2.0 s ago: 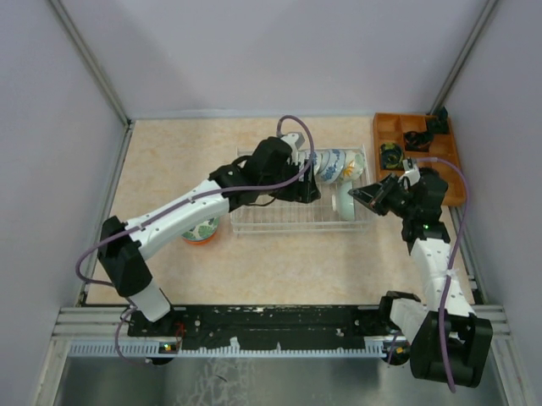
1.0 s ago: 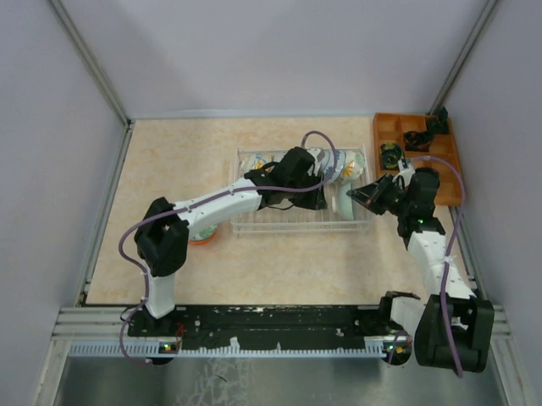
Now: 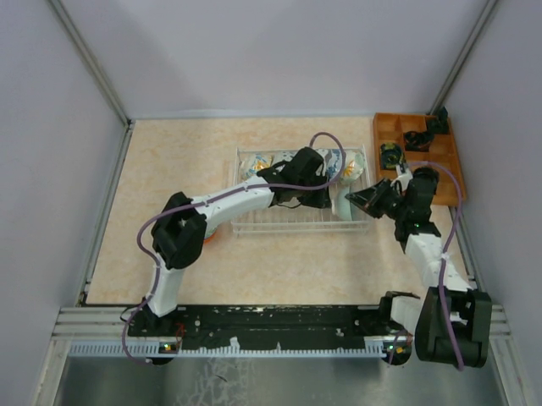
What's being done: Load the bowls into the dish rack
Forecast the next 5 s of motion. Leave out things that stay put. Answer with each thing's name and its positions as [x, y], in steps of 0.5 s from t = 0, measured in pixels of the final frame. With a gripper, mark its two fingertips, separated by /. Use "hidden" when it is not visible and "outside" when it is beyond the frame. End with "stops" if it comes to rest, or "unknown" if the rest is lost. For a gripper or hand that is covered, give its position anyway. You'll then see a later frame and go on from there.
pale green bowl: [343, 204] [345, 204] [346, 204] [346, 204] [346, 204] [348, 204] [350, 204] [353, 205] [355, 205] [358, 205] [354, 205]
robot's left gripper: [326, 205]/[330, 206] [326, 205]/[331, 206] [328, 205]/[332, 206] [329, 202]/[333, 203] [331, 204]/[334, 204] [333, 205]/[336, 206] [335, 203]/[338, 204] [337, 202]/[339, 202] [342, 197]/[344, 197] [341, 202]/[344, 203] [337, 194]/[345, 195]
robot's right gripper: [347, 196]/[347, 196] [351, 197]/[351, 197] [354, 199]/[354, 200] [355, 200]/[356, 201] [355, 201]/[356, 202] [354, 204]/[360, 209] [357, 203]/[365, 209] [365, 195]/[374, 201] stops

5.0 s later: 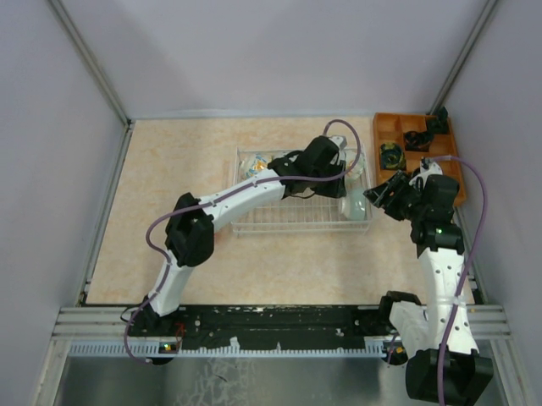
pale green bowl: [353, 205] [349, 204] [349, 205] [350, 205] [351, 205] [350, 204] [348, 204] [346, 204] [344, 203] [336, 204] [333, 204]
robot's left gripper: [338, 193]/[345, 195] [338, 193]/[345, 194] [338, 193]/[345, 195] [336, 196]/[343, 198] [336, 197]/[342, 199] [335, 197]/[342, 198] [334, 196]/[342, 197] [332, 195]/[339, 197] [322, 195]/[330, 196] [314, 192]/[321, 194] [313, 200]/[320, 201]
robot's right gripper: [367, 192]/[378, 199] [366, 192]/[378, 199] [358, 191]/[368, 197] [351, 191]/[360, 195] [354, 192]/[364, 196] [355, 192]/[366, 196] [352, 194]/[362, 198] [350, 198]/[353, 199] [346, 197]/[346, 197] [334, 199]/[334, 199] [331, 200]/[331, 200]

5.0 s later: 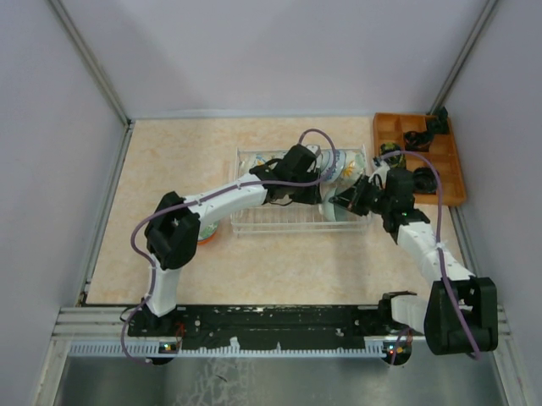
robot's left gripper: [313, 200]/[320, 201] [311, 199]/[318, 200] [304, 202]/[313, 203] [308, 204]/[316, 205] [310, 205]/[317, 206] [311, 206]/[319, 206] [315, 207]/[323, 208] [309, 211]/[318, 211] [321, 197]/[330, 199] stops

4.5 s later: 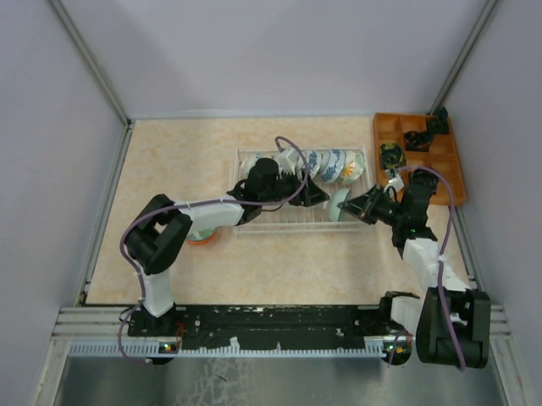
robot's left gripper: [316, 194]/[328, 196] [318, 196]/[330, 198] [323, 194]/[334, 195] [327, 192]/[336, 193] [329, 196]/[337, 197] [328, 196]/[337, 197] [308, 187]/[319, 191] [288, 180]/[301, 184] [282, 183]/[296, 187] [285, 186]/[299, 190] [295, 183]/[308, 187]
robot's right gripper: [339, 205]/[339, 205] [338, 207]/[339, 207] [339, 209]/[339, 209] [339, 210]/[339, 210] [339, 214]/[343, 218] [335, 207]/[341, 210] [329, 204]/[338, 205] [320, 206]/[329, 205] [323, 204]/[324, 204] [332, 195]/[332, 195] [331, 194]/[332, 194]

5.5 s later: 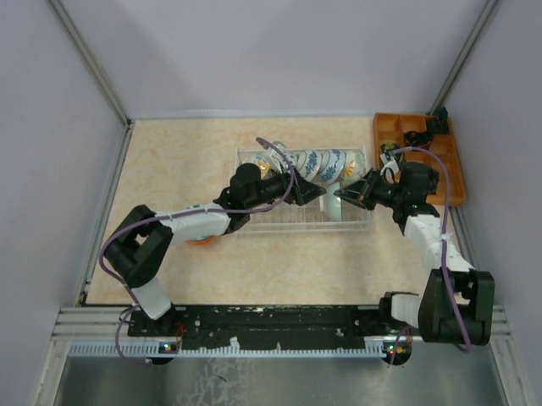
robot's left gripper: [312, 185]/[325, 190] [310, 185]/[323, 189] [311, 186]/[324, 191] [313, 187]/[325, 191] [314, 198]/[324, 202] [319, 201]/[329, 205] [324, 200]/[334, 205] [326, 200]/[336, 206] stops

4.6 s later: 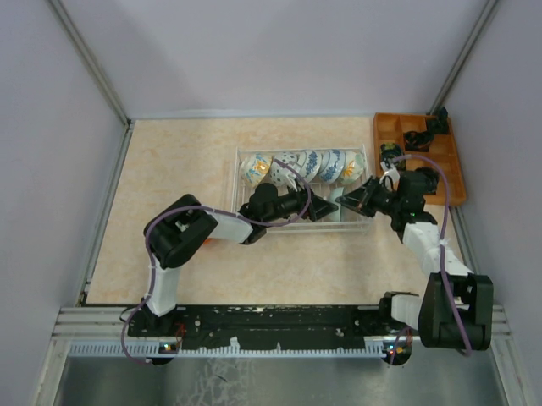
pale green bowl: [333, 204] [335, 204] [337, 205] [341, 204] [343, 204] [343, 204] [345, 204] [348, 204] [352, 205] stops
robot's left gripper: [326, 201]/[337, 207] [328, 201]/[339, 207] [329, 201]/[341, 207] [332, 200]/[343, 206] [332, 202]/[343, 209] [332, 203]/[344, 210] [333, 204]/[345, 211] [336, 208]/[349, 215] [342, 208]/[355, 216] [346, 206]/[358, 215] [346, 203]/[359, 212]
robot's right gripper: [337, 201]/[337, 201] [338, 202]/[339, 202] [340, 205]/[340, 205] [340, 212]/[341, 213] [343, 213]/[346, 216] [349, 204]/[353, 206] [352, 204]/[354, 205] [356, 199]/[358, 201] [357, 200]/[367, 205] [362, 189]/[377, 196] [362, 190]/[377, 197]

